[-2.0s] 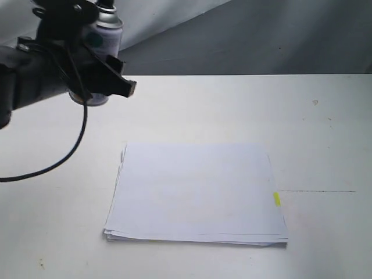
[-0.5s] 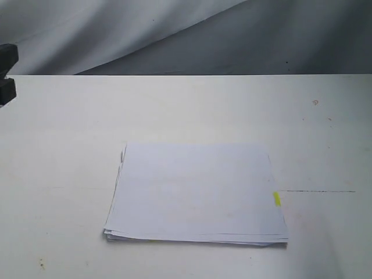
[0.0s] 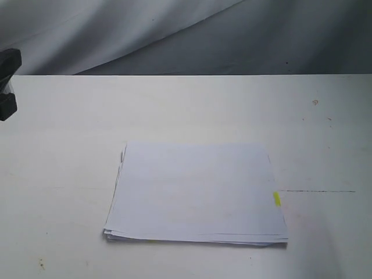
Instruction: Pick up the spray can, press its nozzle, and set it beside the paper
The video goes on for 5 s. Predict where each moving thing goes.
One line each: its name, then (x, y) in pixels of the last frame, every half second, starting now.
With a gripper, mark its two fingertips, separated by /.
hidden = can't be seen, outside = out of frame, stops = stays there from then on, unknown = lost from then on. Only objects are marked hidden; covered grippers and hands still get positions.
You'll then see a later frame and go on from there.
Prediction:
spray can with colored dots: (3, 86) (3, 84) (3, 87) (33, 99) (55, 101) (93, 109) (101, 110) stops
robot's left gripper: outside/(18, 53) outside/(19, 52) outside/(21, 54) (19, 86)/(58, 93) (57, 98)/(87, 99) (92, 106)/(117, 109) (99, 107)/(123, 111) (94, 103)/(127, 108) (90, 100)/(128, 105) (82, 100)/(122, 108) (58, 95)/(105, 107)

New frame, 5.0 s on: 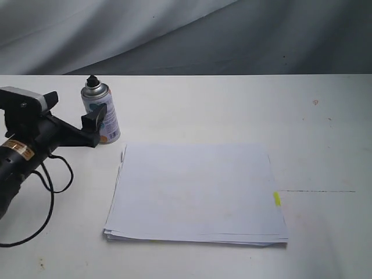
robot's left gripper: (58, 95)/(105, 107) outside/(31, 100) outside outside outside outside outside outside stops

